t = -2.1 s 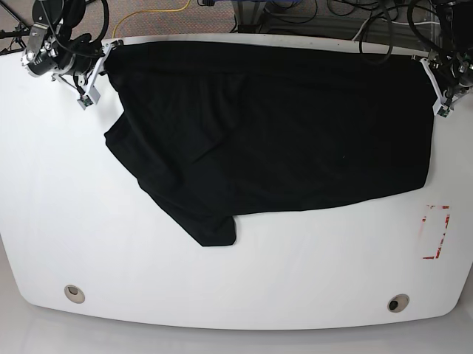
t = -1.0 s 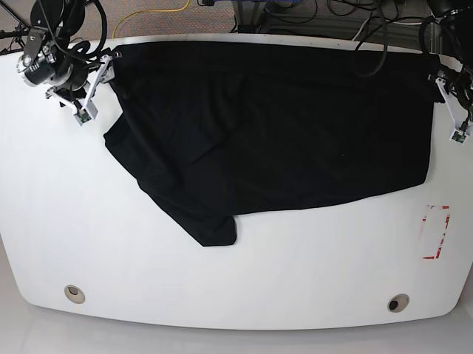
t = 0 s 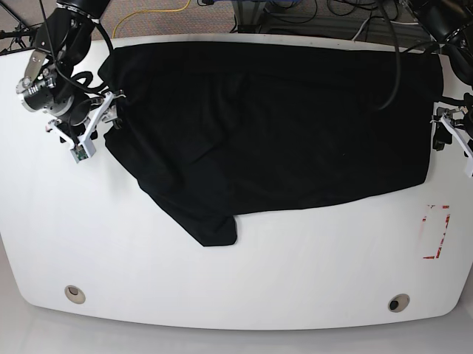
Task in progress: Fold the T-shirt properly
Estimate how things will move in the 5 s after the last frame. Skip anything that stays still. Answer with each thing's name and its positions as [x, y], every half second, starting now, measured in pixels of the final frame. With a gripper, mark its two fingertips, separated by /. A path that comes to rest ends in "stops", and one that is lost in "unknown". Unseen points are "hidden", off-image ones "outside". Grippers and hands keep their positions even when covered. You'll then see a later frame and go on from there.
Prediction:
robot's left gripper: [464, 158]/[437, 151] [465, 155]/[440, 151] [466, 154]/[441, 151] [466, 155]/[441, 152] [466, 155]/[441, 152] [464, 166]/[440, 165] [447, 191]/[425, 194] [431, 184]/[412, 191] [414, 189]/[404, 191] [402, 191]/[402, 191] [419, 189]/[418, 189]
robot's right gripper: [123, 130]/[98, 139] [129, 172]/[105, 178] [136, 200]/[115, 201] [159, 192]/[139, 194] [176, 192]/[158, 194] [161, 193]/[160, 193] [159, 195]/[158, 195] [161, 190]/[160, 190] [161, 190]/[160, 190] [160, 191]/[160, 191] [144, 203]/[143, 203]

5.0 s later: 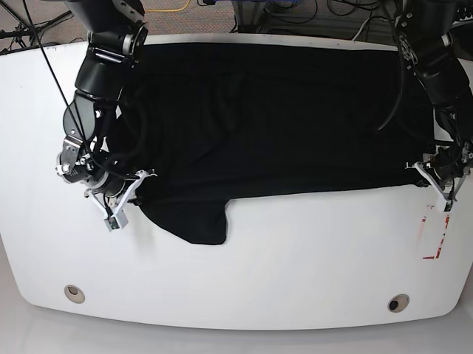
black T-shirt: [265, 127] [266, 133] [267, 124] [269, 109] [269, 95] [269, 89] [268, 88] [268, 87] [268, 86] [266, 91] [262, 100]
robot's left gripper: [419, 189]/[418, 189] [427, 194]/[426, 194] [429, 184]/[428, 184] [438, 164]/[437, 163] [436, 138]/[435, 137] [441, 120]/[429, 116] [442, 121]/[422, 113] [437, 150]/[415, 140] [436, 120]/[429, 118] [435, 111]/[430, 110] [424, 123]/[418, 121]
robot's right gripper: [144, 203]/[143, 203] [135, 208]/[134, 208] [126, 186]/[125, 186] [133, 147]/[132, 147] [138, 120]/[137, 121] [145, 111]/[140, 113] [154, 114]/[124, 125] [160, 141]/[132, 152] [146, 123]/[141, 124] [142, 104]/[137, 105] [138, 128]/[133, 129]

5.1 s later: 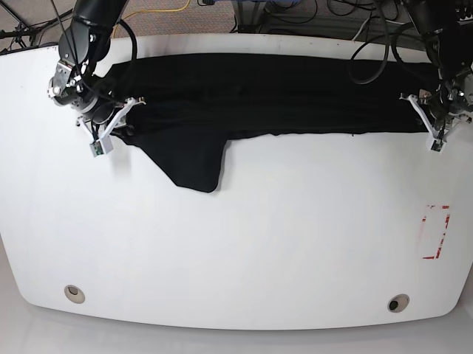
black T-shirt: [262, 102] [256, 118] [255, 122] [255, 122] [255, 122] [255, 122] [254, 123] [253, 123] [253, 119] [260, 117] [262, 117]
robot's left gripper: [421, 128]/[415, 127] [417, 142]/[411, 140] stops
robot's right gripper: [134, 133]/[129, 134] [126, 149]/[121, 150] [131, 170]/[106, 175] [141, 190]/[120, 192] [153, 190]/[135, 190] [178, 191]/[154, 193] [180, 190]/[172, 191] [166, 205]/[165, 205] [150, 176]/[149, 176] [146, 145]/[145, 146] [143, 121]/[142, 121]

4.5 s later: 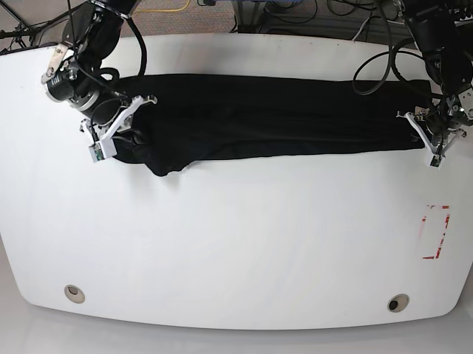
robot's left gripper: [414, 141]/[409, 139] [415, 141]/[409, 139] [414, 139]/[408, 138] [414, 139]/[408, 138] [414, 139]/[408, 138] [414, 139]/[408, 138] [414, 139]/[408, 138] [414, 139]/[408, 138] [414, 140]/[408, 138] [415, 144]/[409, 142] [435, 160]/[413, 156]
robot's right gripper: [146, 145]/[145, 146] [143, 121]/[142, 121] [112, 116]/[102, 117] [115, 113]/[87, 114] [161, 122]/[141, 128] [170, 125]/[161, 128] [127, 129]/[118, 130] [126, 136]/[116, 137] [144, 127]/[134, 129] [158, 125]/[149, 126] [159, 126]/[150, 127]

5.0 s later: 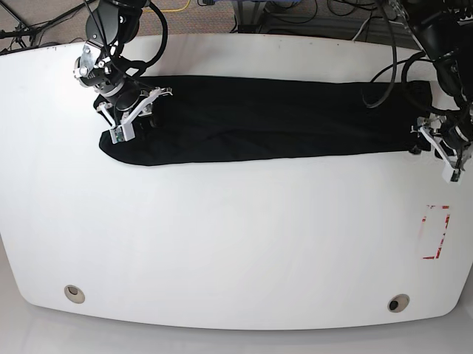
black T-shirt: [261, 119] [261, 119] [261, 119] [261, 119] [261, 119] [260, 119] [249, 122] [231, 122] stops
robot's left gripper: [435, 160]/[413, 156] [447, 151]/[425, 148] [445, 127]/[427, 128] [426, 129]/[408, 130] [414, 125]/[410, 125] [414, 126]/[411, 126] [388, 144]/[385, 142] [320, 137]/[317, 134] [289, 147]/[286, 145] [281, 142]/[278, 139] [269, 155]/[251, 138]
robot's right gripper: [159, 126]/[150, 127] [159, 126]/[151, 127] [159, 126]/[151, 127] [159, 126]/[151, 127] [159, 126]/[151, 127] [160, 126]/[151, 128] [160, 127]/[151, 128] [165, 127]/[157, 128] [166, 127]/[157, 128] [166, 127]/[157, 128] [179, 127]/[170, 129]

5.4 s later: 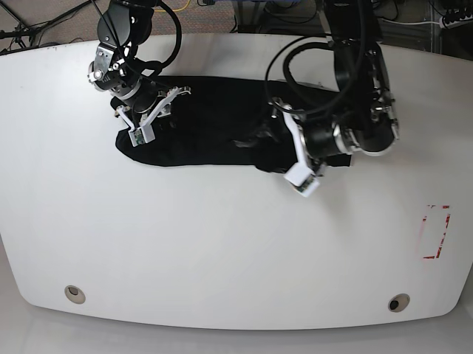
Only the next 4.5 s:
black T-shirt: [232, 122] [231, 122] [226, 122] [220, 121] [221, 121] [223, 120] [225, 120] [221, 123] [204, 131] [200, 135]
robot's left gripper: [262, 171]/[244, 150] [348, 164]/[346, 163] [340, 134]/[339, 134] [332, 135]/[330, 135] [337, 134]/[335, 134] [341, 134]/[339, 133] [341, 134]/[340, 133] [336, 132]/[334, 132] [322, 133]/[321, 132] [302, 135]/[301, 134]
robot's right gripper: [178, 128]/[170, 130] [167, 140]/[153, 144] [147, 144]/[114, 146] [101, 140]/[74, 135] [108, 128]/[88, 120] [133, 128]/[113, 121] [151, 132]/[131, 127] [135, 131]/[132, 130] [116, 144]/[113, 144] [133, 156]/[128, 156]

